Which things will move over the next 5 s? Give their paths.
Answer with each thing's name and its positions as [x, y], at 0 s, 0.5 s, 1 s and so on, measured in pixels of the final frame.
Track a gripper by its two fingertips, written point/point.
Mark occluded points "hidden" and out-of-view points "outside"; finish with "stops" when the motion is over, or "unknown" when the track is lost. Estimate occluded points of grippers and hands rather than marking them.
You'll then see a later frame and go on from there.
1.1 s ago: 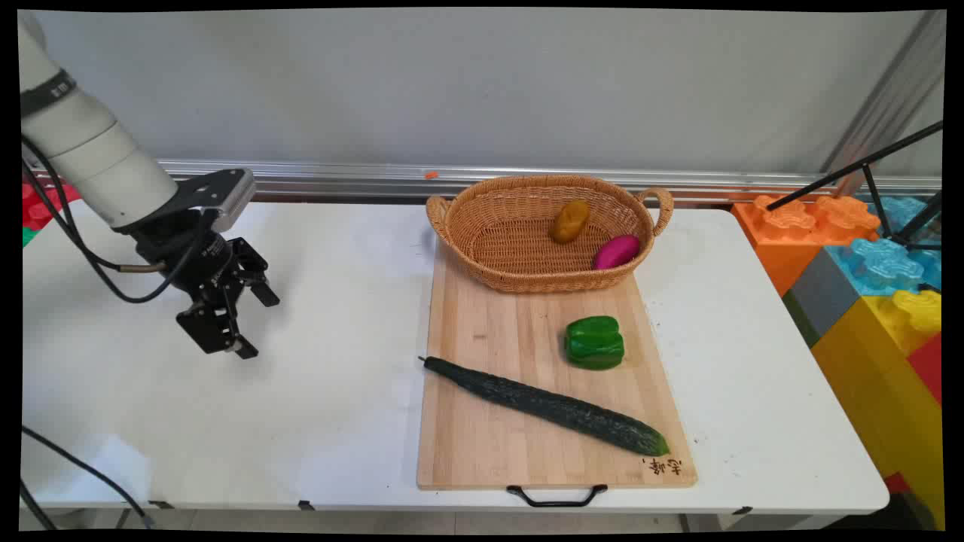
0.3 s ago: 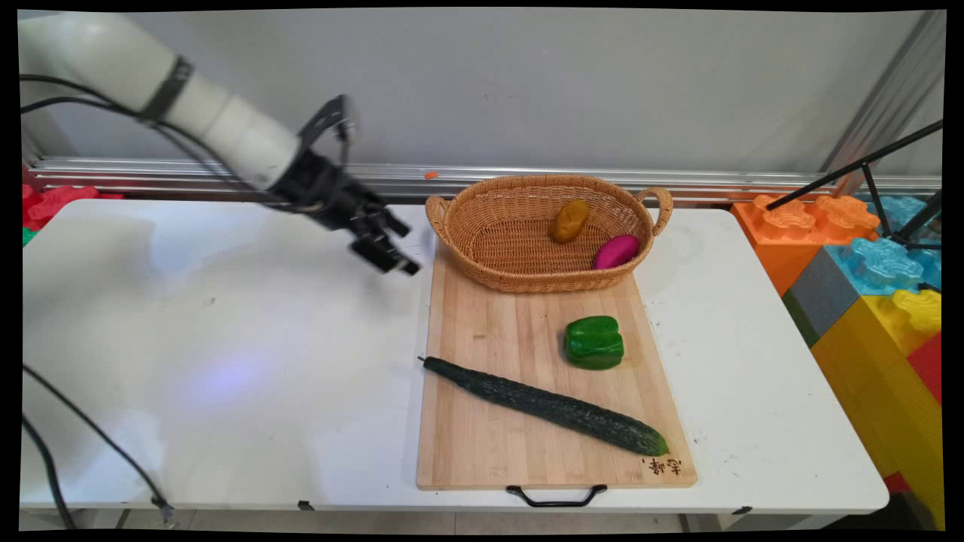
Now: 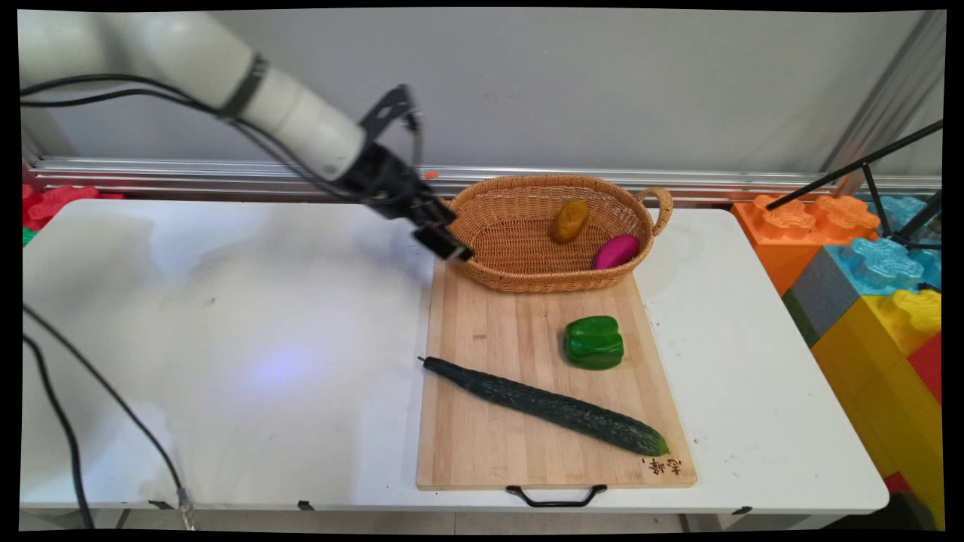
yellow-brown potato: [569, 220] [569, 220] [569, 220] [569, 220] [575, 212] [574, 196] [554, 202] [518, 258] [496, 313] [496, 331] [496, 342]
black robot gripper: [453, 218]/[468, 254] [513, 207]/[529, 233] [550, 208]/[568, 232] [569, 211]/[588, 237] [578, 207]/[594, 227] [575, 191]/[589, 208] [553, 195]/[567, 212] [512, 250]/[525, 271] [489, 302]/[504, 328] [493, 316]/[513, 349] [496, 324]/[518, 361]

